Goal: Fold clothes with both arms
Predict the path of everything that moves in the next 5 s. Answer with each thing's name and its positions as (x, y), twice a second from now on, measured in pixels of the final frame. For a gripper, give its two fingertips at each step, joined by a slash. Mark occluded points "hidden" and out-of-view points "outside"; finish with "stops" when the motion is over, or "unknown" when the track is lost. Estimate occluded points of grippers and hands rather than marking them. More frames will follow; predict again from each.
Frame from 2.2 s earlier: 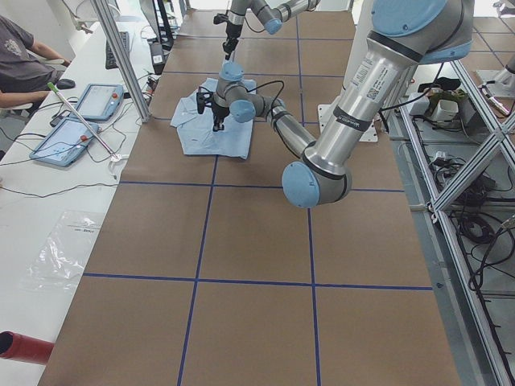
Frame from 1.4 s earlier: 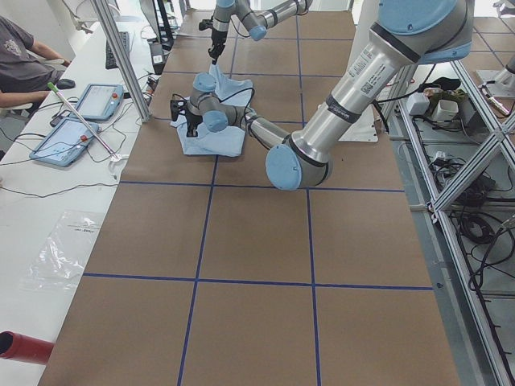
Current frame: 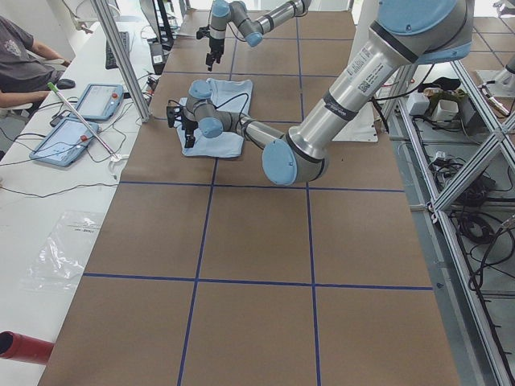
light blue shirt: (216, 118) (216, 118) (216, 118) (216, 118) (216, 118) (229, 113) (250, 103) (264, 101) (275, 101) stops
robot's left gripper: (187, 147)/(184, 131) (188, 145)/(185, 129) (189, 146)/(186, 129) (190, 146)/(188, 129) (190, 146)/(188, 129) (191, 145)/(189, 128) (195, 144)/(192, 126) (198, 143)/(196, 125) (210, 140)/(209, 122) (249, 130)/(245, 115) (264, 137)/(260, 124)
robot's right gripper: (211, 71)/(218, 64) (232, 80)/(238, 73) (243, 85)/(247, 76) (245, 86)/(248, 80) (248, 83)/(248, 83) (262, 79)/(262, 78) (292, 74)/(292, 74) (325, 71)/(325, 71) (321, 72)/(319, 70) (297, 64)/(296, 60) (292, 62)/(291, 59)

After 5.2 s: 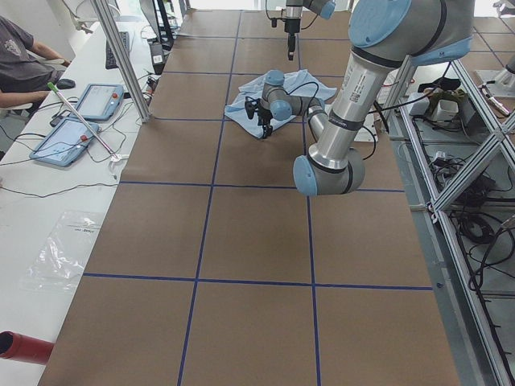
light blue shirt: (278, 101) (278, 101) (271, 104) (262, 107) (244, 112) (240, 114) stops
robot's left gripper: (264, 138)/(260, 126) (261, 135)/(260, 131) (249, 129)/(249, 129) (218, 130)/(218, 130) (191, 125)/(191, 125) (186, 126)/(186, 125) (183, 140)/(183, 124) (199, 148)/(199, 132) (219, 148)/(219, 130) (225, 153)/(225, 135) (227, 153)/(227, 134)
robot's right gripper: (291, 62)/(290, 58) (290, 61)/(290, 58) (290, 61)/(289, 57) (288, 59)/(288, 56) (285, 58)/(285, 55) (282, 60)/(282, 56) (280, 67)/(280, 63) (277, 82)/(276, 76) (273, 96)/(272, 89) (278, 103)/(276, 93) (285, 110)/(281, 97)

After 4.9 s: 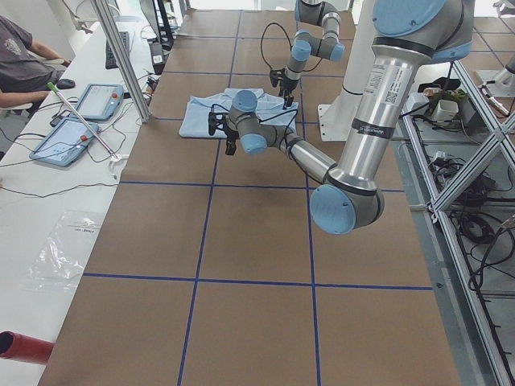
robot's left gripper: (227, 153)/(227, 134) (228, 153)/(227, 134) (228, 152)/(228, 134) (229, 149)/(229, 131) (234, 147)/(234, 128) (235, 147)/(236, 129) (234, 149)/(234, 131) (234, 148)/(234, 130) (243, 141)/(242, 123) (271, 134)/(268, 117) (290, 136)/(285, 121)
robot's right gripper: (284, 109)/(281, 97) (287, 112)/(283, 99) (287, 112)/(282, 99) (283, 107)/(278, 94) (282, 95)/(277, 82) (278, 84)/(274, 71) (262, 90)/(258, 77) (257, 97)/(253, 84) (262, 92)/(258, 81) (268, 86)/(266, 76) (269, 84)/(268, 75)

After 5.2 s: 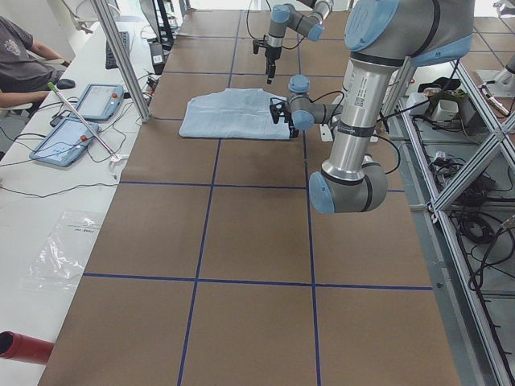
robot's left gripper: (291, 138)/(286, 123) (291, 140)/(287, 127) (291, 139)/(288, 129) (291, 139)/(288, 131) (292, 141)/(289, 132) (293, 140)/(290, 132) (292, 135)/(291, 134) (289, 129)/(288, 129) (285, 125)/(285, 125) stops
robot's right gripper: (269, 84)/(268, 75) (269, 84)/(268, 76) (270, 84)/(268, 76) (270, 84)/(269, 76) (270, 84)/(269, 76) (270, 84)/(269, 76) (270, 84)/(269, 76) (271, 85)/(271, 77) (279, 93)/(285, 86) (283, 100)/(292, 93) (286, 105)/(295, 97)

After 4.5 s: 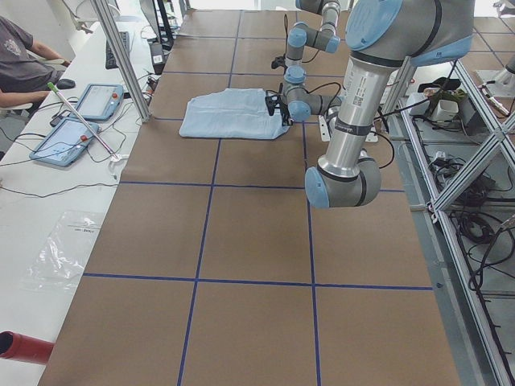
robot's right gripper: (283, 100)/(293, 93) (286, 105)/(295, 97) (289, 106)/(298, 98) (289, 107)/(298, 99) (289, 107)/(298, 99) (288, 109)/(297, 101) stops

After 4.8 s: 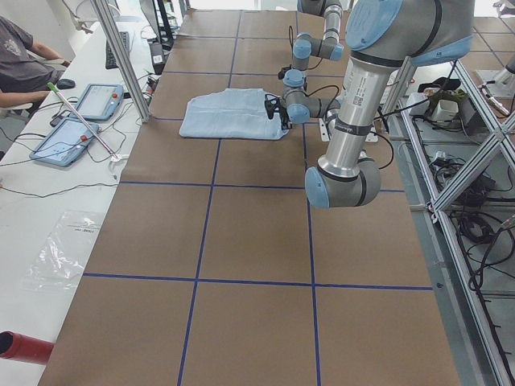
light blue shirt: (239, 115) (239, 115) (239, 114) (239, 113) (238, 112) (253, 113) (256, 115) (255, 117) (254, 118) (250, 119) (249, 119)
robot's left gripper: (283, 129)/(283, 129) (283, 129)/(283, 129) (283, 129)/(283, 128) (283, 127)/(283, 127) (288, 113)/(288, 113) (304, 103)/(304, 103) (320, 100)/(320, 100) (295, 106)/(295, 106) (258, 116)/(258, 115) (239, 122)/(239, 121) (232, 120)/(232, 120)
robot's right gripper: (291, 110)/(300, 102) (292, 110)/(299, 104) (293, 107)/(296, 105) (294, 104)/(294, 104) (293, 99)/(293, 99) (303, 86)/(304, 86) (315, 79)/(315, 79) (292, 80)/(292, 80) (264, 82)/(264, 82) (244, 86)/(244, 86) (238, 89)/(238, 88)

